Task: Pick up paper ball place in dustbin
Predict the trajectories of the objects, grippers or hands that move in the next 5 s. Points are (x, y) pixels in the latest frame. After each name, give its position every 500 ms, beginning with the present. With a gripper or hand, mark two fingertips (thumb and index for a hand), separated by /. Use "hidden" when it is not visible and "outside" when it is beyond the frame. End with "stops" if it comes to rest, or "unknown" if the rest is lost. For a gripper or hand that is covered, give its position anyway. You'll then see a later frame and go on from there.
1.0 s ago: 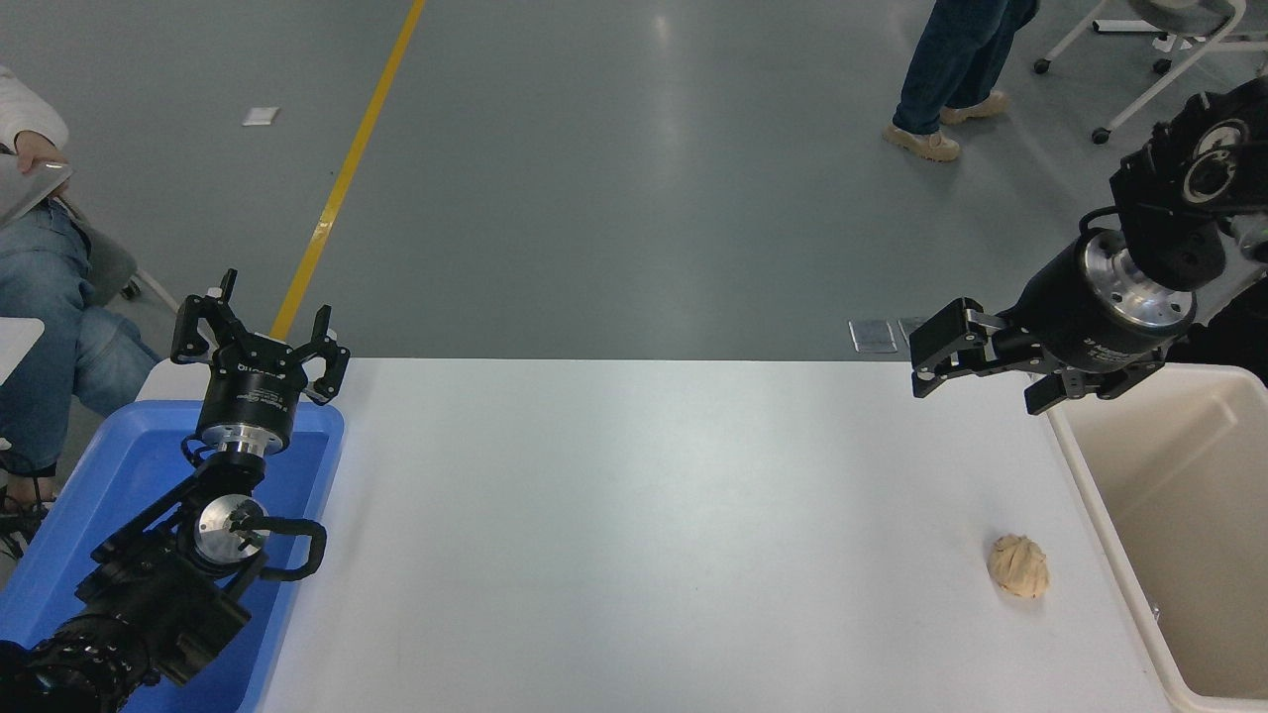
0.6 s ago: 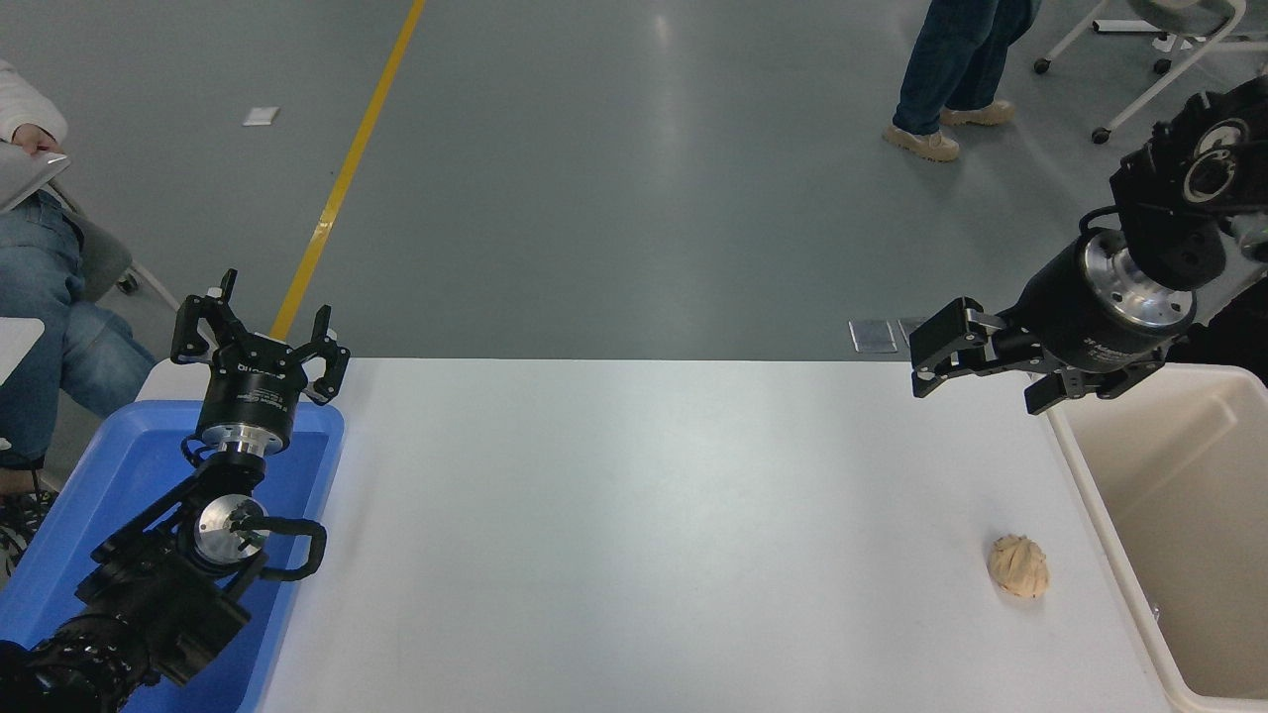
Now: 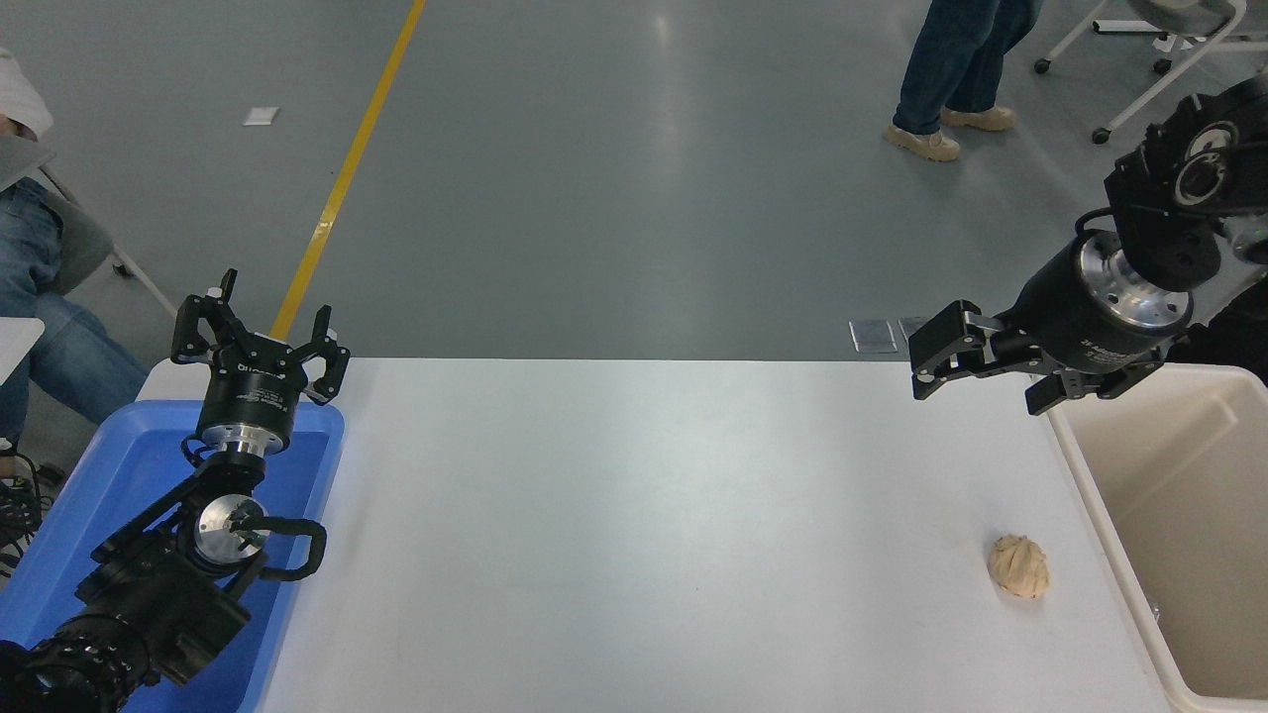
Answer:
crumpled brown paper ball: (1018, 566) (1018, 566) (1018, 566) (1018, 566) (1018, 566) (1018, 566) (1018, 566) (1018, 566) (1022, 541) (999, 397) (996, 263)
human hand on the left: (8, 133)/(34, 139) (4, 136)/(20, 145) (4, 139)/(16, 151) outside outside outside (166, 137)/(178, 158) outside outside outside outside
robot's right gripper: (921, 384)/(1026, 399) (934, 385)/(1039, 400) (956, 380)/(1062, 398) (1025, 373)/(1128, 393) (1083, 397)/(1181, 421) (1022, 472)/(1105, 511) (998, 523)/(1076, 567) (1027, 560)/(1027, 560) (1029, 523)/(1029, 523) (999, 371)/(999, 371) (985, 211)/(985, 211)

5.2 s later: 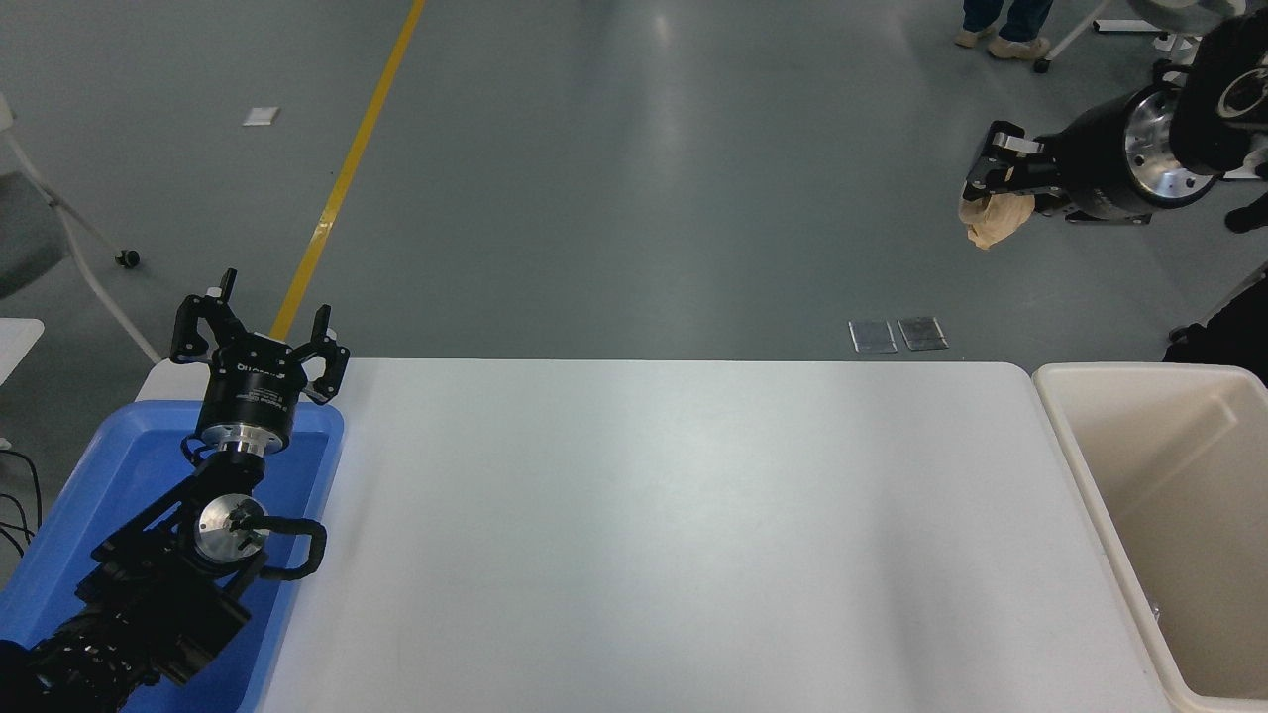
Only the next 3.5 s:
crumpled brown paper ball: (997, 214) (1117, 237) (1215, 325) (1220, 441) (1220, 503) hidden hidden hidden
robot's right gripper: (995, 190)/(995, 190) (1142, 202)/(1142, 202) (1248, 320)/(1248, 320) (1248, 452)/(1248, 452) (1232, 469)/outside (1220, 418)/(1266, 492) (1045, 247)/(1106, 303) (888, 261)/(971, 295)

